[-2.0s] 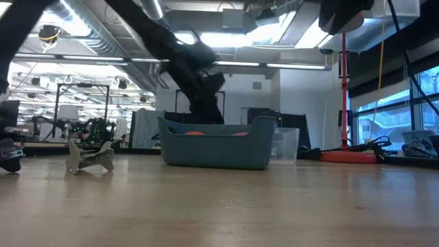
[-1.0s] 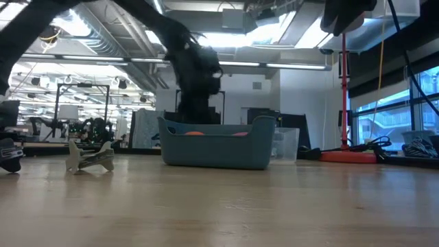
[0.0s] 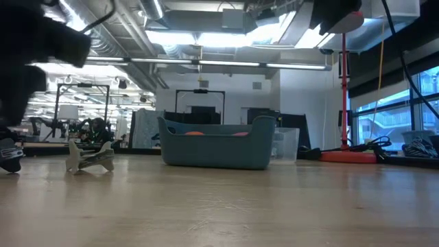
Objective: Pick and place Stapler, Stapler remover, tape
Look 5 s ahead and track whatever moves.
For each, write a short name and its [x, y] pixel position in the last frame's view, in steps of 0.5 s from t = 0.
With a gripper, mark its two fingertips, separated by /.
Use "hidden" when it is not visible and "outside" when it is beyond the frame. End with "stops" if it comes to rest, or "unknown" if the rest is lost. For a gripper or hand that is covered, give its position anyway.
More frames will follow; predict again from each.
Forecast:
beige staple remover: [90, 157] [90, 157] [90, 157] [90, 157] [90, 157] [102, 158] [115, 158] stops
black staple remover: [6, 156] [6, 156] [6, 156] [8, 156] [14, 157] [14, 157] [15, 156] [15, 156] [15, 156] [15, 156] [41, 129]
robot's left gripper: [20, 122]/[13, 105] outside outside [26, 166]/outside [48, 179]/[36, 185] [56, 177]/[51, 179] [94, 149]/[71, 146] [72, 125]/[98, 113] [40, 106]/[63, 97] [2, 137]/[19, 135] [10, 160]/[24, 162]

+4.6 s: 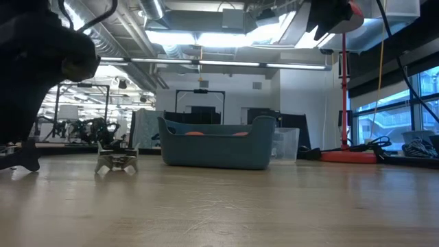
black staple remover: [15, 156] [48, 122] [81, 87] [123, 42] [169, 4] [193, 2] hidden hidden hidden hidden hidden
robot's left gripper: [1, 142]/[17, 141] [11, 165]/[24, 168] [14, 161]/[17, 161] [155, 32]/[157, 29] outside outside outside outside outside outside outside
robot's right gripper: [308, 33]/[315, 41] [308, 33]/[315, 41] [308, 33]/[315, 41] [305, 30]/[312, 39] [282, 2]/[287, 18] outside outside outside outside outside outside

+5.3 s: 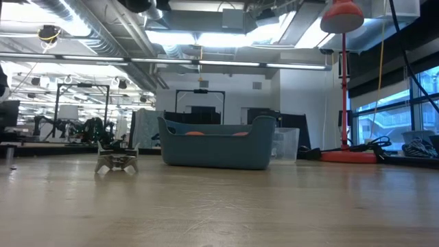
black staple remover: hidden hidden hidden hidden hidden hidden hidden [270, 123] [273, 146] [272, 152] [272, 152]
robot's left gripper: outside outside outside outside outside outside outside outside outside outside [216, 16]/outside
robot's right gripper: outside outside outside outside outside outside [264, 66]/[264, 66] [266, 120]/[266, 120] [267, 134]/[269, 135] [279, 70]/[285, 77] outside/[337, 4]

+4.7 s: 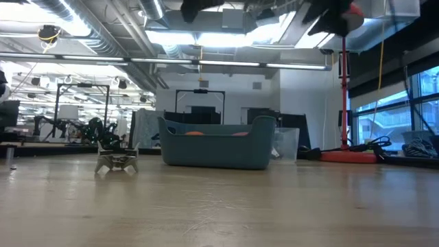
robot's left gripper: outside [216, 19]/[215, 2] [216, 21]/[216, 7] [215, 23]/[216, 12] [216, 22]/[216, 11] [216, 22]/[216, 11] [215, 22]/[216, 11] [215, 23]/[215, 11] [215, 23]/[215, 11] [225, 2]/outside outside
robot's right gripper: [299, 30]/[303, 41] outside/[373, 3] outside outside outside outside outside outside outside outside outside

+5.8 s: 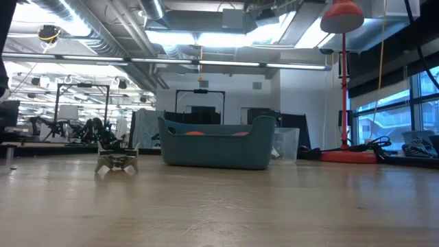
robot's left gripper: outside outside outside outside outside outside outside [226, 83]/[227, 82] [213, 138]/[215, 138] [207, 149]/[212, 146] [208, 110]/[217, 103]
robot's right gripper: outside outside outside outside outside outside outside outside stops

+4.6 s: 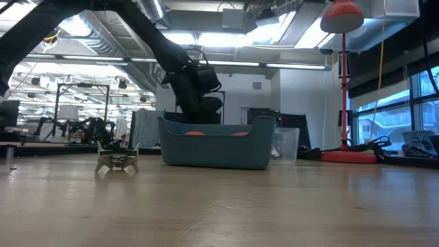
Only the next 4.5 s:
robot's left gripper: [206, 148]/[213, 145] [208, 89]/[216, 81] [132, 69]/[99, 58] [115, 113]/[78, 114] [124, 113]/[82, 116] [124, 147]/[87, 148] [111, 145]/[70, 145] [113, 147]/[73, 147] [118, 158]/[83, 160] [108, 157]/[104, 158]

